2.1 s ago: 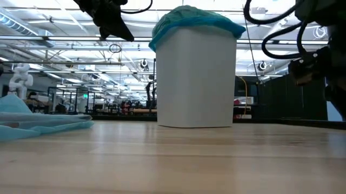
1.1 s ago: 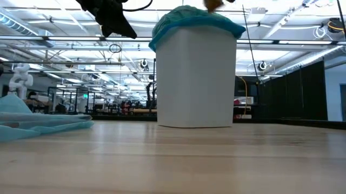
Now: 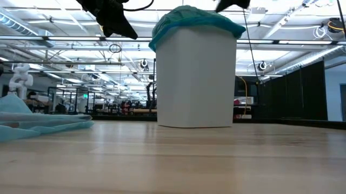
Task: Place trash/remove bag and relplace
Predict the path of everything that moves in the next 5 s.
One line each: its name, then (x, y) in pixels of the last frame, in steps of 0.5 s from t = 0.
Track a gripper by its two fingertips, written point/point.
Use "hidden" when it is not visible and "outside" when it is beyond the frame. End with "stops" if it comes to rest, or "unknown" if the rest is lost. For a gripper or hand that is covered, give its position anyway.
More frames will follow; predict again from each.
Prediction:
robot's left gripper: (136, 38)/(136, 38) (136, 39)/(136, 38) (136, 39)/(136, 38) (136, 38)/(136, 38) (132, 43)/(132, 42) (131, 44)/(131, 44) (131, 44)/(131, 44) (138, 30)/(138, 30) (140, 21)/(140, 21) (142, 19)/(142, 19) (154, 25)/(152, 28)
robot's right gripper: outside/(216, 11) (326, 49)/(322, 57) outside outside outside outside outside (267, 35)/(267, 35) outside (198, 6)/(201, 9) (197, 4)/(201, 8)

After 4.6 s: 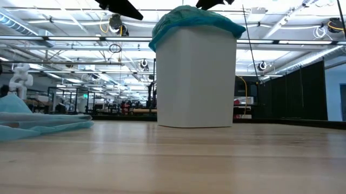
teal trash bag: (196, 36) (196, 36) (196, 35) (195, 34) (194, 32) (191, 31) (186, 25) stops
robot's left gripper: (142, 19)/(142, 19) (156, 26)/(155, 30) (165, 28)/(165, 32) (164, 17)/(164, 17) (161, 0)/(161, 0) (158, 1)/(158, 1) outside outside outside outside outside
robot's right gripper: (198, 6)/(202, 9) (197, 4)/(201, 9) (197, 5)/(201, 8) (200, 9)/(204, 12) (207, 36)/(214, 40) (202, 38)/(202, 38) (194, 1)/(194, 1) outside outside outside (207, 4)/(207, 4)

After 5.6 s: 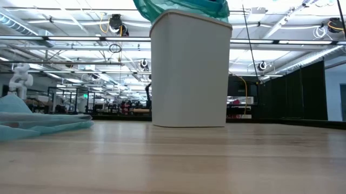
teal trash bag: (183, 23) (182, 23) (181, 23) (179, 24) (180, 24) (178, 25) stops
robot's right gripper: (207, 4)/(207, 4) (206, 3)/(206, 3) (204, 0)/(205, 1) outside outside outside outside outside outside outside outside

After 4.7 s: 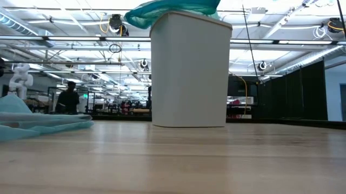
robot's right gripper: outside outside outside outside outside outside (177, 18)/(177, 18) (180, 36)/(180, 36) (186, 29)/(186, 29) (192, 13)/(192, 16) (194, 7)/(194, 11)

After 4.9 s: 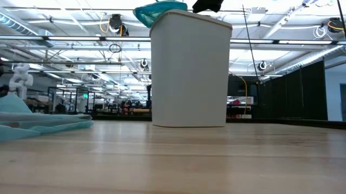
teal trash bag: (170, 26) (170, 26) (170, 26) (170, 26) (170, 26) (170, 26) (170, 22) (173, 16) (177, 12) stops
robot's left gripper: outside outside outside outside outside outside outside outside outside outside (163, 1)/outside
robot's right gripper: (194, 7)/(194, 11) (192, 2)/(192, 8) outside/(193, 2) outside outside (140, 5)/outside (145, 8)/(145, 7) outside outside stops

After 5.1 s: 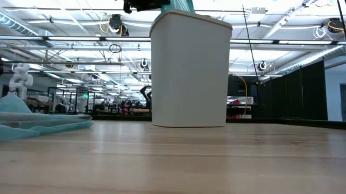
white trash bin: (190, 70) (190, 70) (194, 70) (196, 71) (196, 71) (196, 71) (196, 71) (198, 70) (201, 68) (209, 66) (204, 66)
teal trash bag: (178, 11) (179, 11) (178, 11) (181, 11) (186, 10) (184, 10) (190, 10) (193, 8) (196, 6) (198, 4) (195, 3)
robot's left gripper: (164, 5)/(170, 2) (167, 17)/(168, 16) (166, 22)/(166, 22) (169, 19)/(169, 19) (172, 12)/(175, 9) (167, 16)/(174, 8) (178, 9)/(184, 1) (190, 19)/(190, 18) (191, 25)/(191, 25) (194, 13)/(194, 13) (190, 15)/(193, 11)

